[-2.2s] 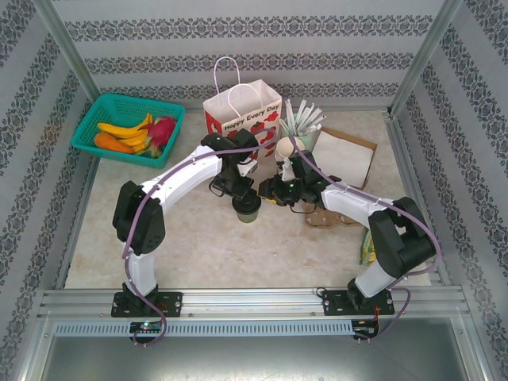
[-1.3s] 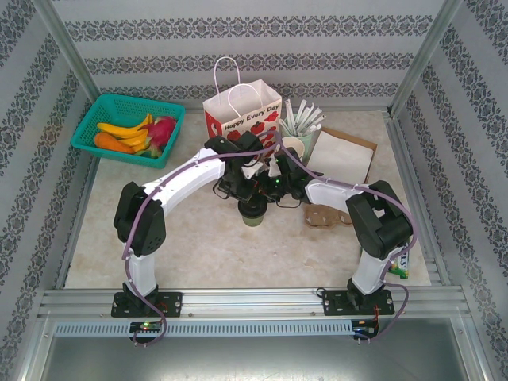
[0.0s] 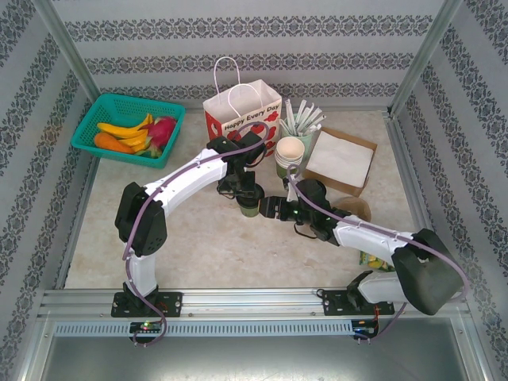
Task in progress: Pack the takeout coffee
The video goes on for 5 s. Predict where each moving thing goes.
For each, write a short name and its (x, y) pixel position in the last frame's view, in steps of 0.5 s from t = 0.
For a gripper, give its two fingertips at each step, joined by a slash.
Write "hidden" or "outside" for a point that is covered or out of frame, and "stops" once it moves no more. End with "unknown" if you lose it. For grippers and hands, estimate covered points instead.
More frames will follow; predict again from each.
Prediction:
green coffee cup with black lid: (250, 200) (250, 198) (250, 197) (251, 195) (251, 194) (252, 194) (252, 194) (252, 194) (252, 194) (252, 193) (257, 190)
robot's left gripper: (240, 193)/(240, 193) (240, 192)/(240, 192) (240, 192)/(240, 192) (239, 189)/(242, 189) (239, 187)/(243, 187) (239, 186)/(244, 186) (226, 180)/(241, 177) (189, 195)/(216, 185) (201, 199)/(227, 188) (204, 201)/(229, 190) (205, 204)/(230, 192)
robot's right gripper: (259, 204)/(273, 206) (256, 202)/(267, 203) (258, 201)/(267, 202) (261, 188)/(277, 192) (258, 185)/(271, 192) (256, 186)/(269, 194) (254, 187)/(270, 195) (243, 186)/(267, 186) (243, 191)/(268, 188) (242, 190)/(266, 188) (244, 189)/(263, 187)

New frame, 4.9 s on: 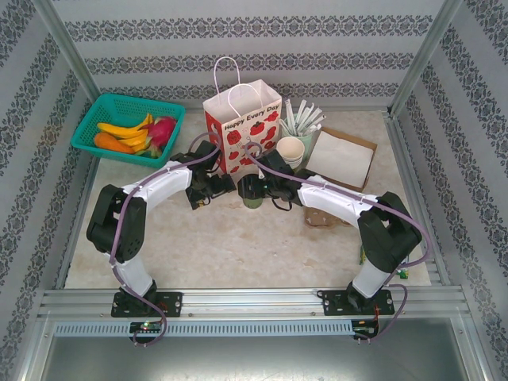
green coffee cup with black lid: (252, 191) (275, 185) (297, 179) (317, 171) (319, 158) stops
red and white paper bag: (243, 127) (243, 127) (243, 127) (243, 127) (243, 127) (243, 127) (243, 127) (243, 127) (243, 127) (242, 126) (233, 139)
cardboard tray of white napkins: (341, 160) (342, 159) (343, 158) (346, 156) (353, 149) stops
robot's left gripper: (205, 204)/(230, 192) (205, 199)/(230, 187) (205, 193)/(230, 182) (204, 197)/(229, 185) (204, 195)/(228, 183) (202, 191)/(227, 179) (204, 179)/(228, 167) (196, 145)/(220, 129) (202, 130)/(222, 113) (210, 127)/(215, 123) (201, 128)/(201, 128)
robot's right gripper: (244, 189)/(263, 187) (250, 189)/(270, 188) (286, 181)/(306, 185) (310, 164)/(328, 171) (314, 147)/(331, 156) (314, 144)/(334, 154) (313, 147)/(336, 157) (321, 147)/(345, 160) (326, 168)/(349, 183) (329, 172)/(353, 187) (329, 177)/(354, 190)

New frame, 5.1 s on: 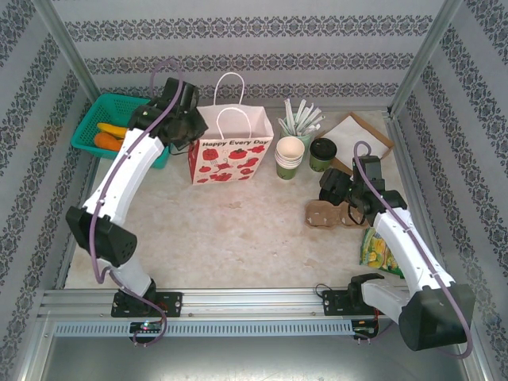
red and white paper bag: (230, 142) (224, 168) (233, 195) (233, 198) (233, 198) (233, 198) (233, 198) (233, 198) (233, 197) (233, 196) (235, 191)
brown cardboard cup carrier: (338, 214) (338, 214) (338, 214) (338, 214) (338, 214) (338, 214) (338, 213) (337, 211) (335, 206) (334, 201) (328, 194)
robot's left gripper: (197, 132)/(197, 132) (190, 162)/(191, 162) (192, 180)/(201, 175) (172, 181)/(200, 168) (167, 180)/(193, 164) (169, 174)/(193, 158) (169, 169)/(195, 156) (186, 142)/(214, 141) (218, 129)/(236, 144) (233, 134)/(236, 137) (224, 132)/(224, 132)
robot's right gripper: (328, 179)/(353, 192) (327, 183)/(352, 196) (326, 192)/(352, 204) (324, 199)/(351, 210) (328, 217)/(345, 221) (333, 212)/(342, 213) (334, 214)/(339, 215) (334, 214)/(336, 214) (329, 209)/(330, 209) (334, 202)/(335, 202) (331, 195)/(332, 195)

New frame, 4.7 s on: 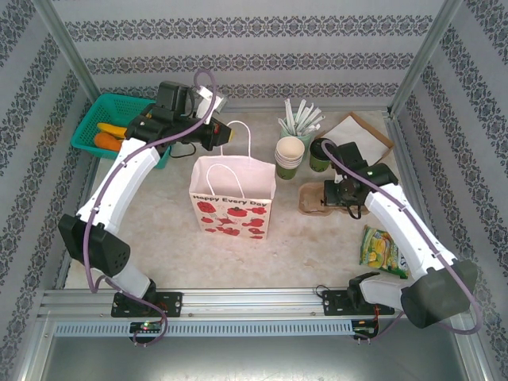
red and white paper bag: (233, 195) (236, 188) (238, 191) (243, 194) (244, 196) (246, 197) (247, 198) stops
brown cardboard cup carrier: (333, 199) (324, 190) (294, 155) (248, 143) (249, 147) (250, 151) (250, 153) (249, 150) (249, 150) (250, 154) (251, 159)
robot's left gripper: (233, 133)/(233, 133) (220, 134)/(220, 134) (223, 136)/(223, 136) (226, 134)/(226, 134) (225, 134)/(225, 134) (205, 138)/(221, 140) (199, 171)/(211, 176) (217, 173)/(226, 176) (232, 183)/(232, 183) (236, 190)/(237, 193) (235, 195)/(236, 201)
robot's right gripper: (334, 198)/(335, 198) (324, 189)/(325, 189) (294, 154)/(295, 154) (251, 142)/(251, 142) (249, 156)/(250, 156) (253, 157)/(253, 158) (253, 154)/(253, 154) (252, 152)/(252, 152) (251, 150)/(251, 150) (252, 158)/(253, 158) (255, 160)/(255, 161)

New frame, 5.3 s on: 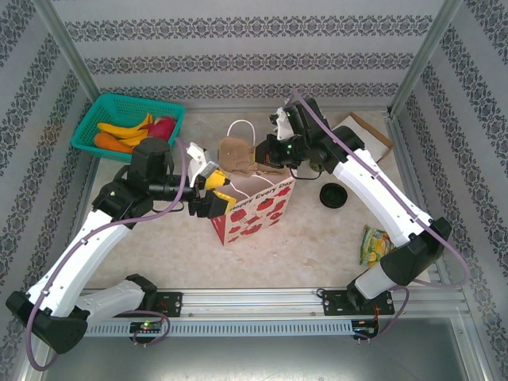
red and white paper bag: (251, 198) (252, 198) (252, 197) (252, 197) (252, 197) (253, 199) (254, 200) (249, 201) (246, 205) (246, 209) (250, 207)
brown cardboard cup carrier: (252, 159) (253, 157) (254, 159) (254, 160) (254, 166) (255, 175) (255, 180) (250, 189) (245, 194) (244, 194) (248, 194)
robot's left gripper: (230, 183)/(236, 202) (228, 182)/(241, 195) (236, 183)/(239, 186) (241, 200)/(241, 201) (230, 173)/(245, 199) (211, 125)/(239, 137) (237, 136)/(242, 139) (238, 137)/(238, 137) (236, 139)/(236, 140) (232, 138)/(232, 138) (230, 139)/(230, 139)
robot's right gripper: (255, 159)/(256, 159) (257, 158)/(257, 158) (257, 156)/(257, 157) (259, 156)/(259, 156) (258, 164)/(258, 164) (258, 174)/(259, 174) (260, 177)/(260, 177) (256, 186)/(256, 185) (243, 193)/(244, 193) (245, 186)/(245, 186) (252, 187)/(253, 187)

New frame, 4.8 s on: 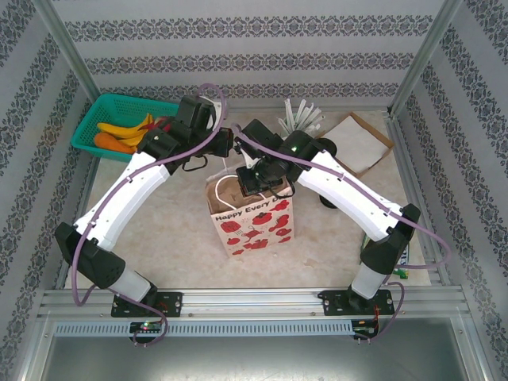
brown cardboard cup carrier: (247, 193) (250, 196) (249, 195) (249, 194) (250, 192) (250, 189) (252, 196) (251, 201) (250, 205) (249, 208) (249, 210)
robot's left gripper: (230, 139)/(230, 139) (229, 139)/(233, 140) (205, 160)/(220, 168) (219, 177)/(232, 185) (231, 185)/(232, 187) (232, 202)/(232, 202) (247, 197)/(248, 201) (215, 153)/(236, 177) (204, 135)/(229, 142) (232, 140)/(232, 140) (205, 152)/(223, 163)
robot's right gripper: (246, 187)/(247, 187) (252, 191)/(253, 191) (252, 190)/(253, 190) (251, 189)/(252, 189) (250, 188)/(251, 188) (252, 186)/(253, 186) (252, 191)/(252, 190) (252, 193)/(252, 193) (252, 200)/(253, 200) (251, 207)/(251, 207) (250, 207)/(251, 207)

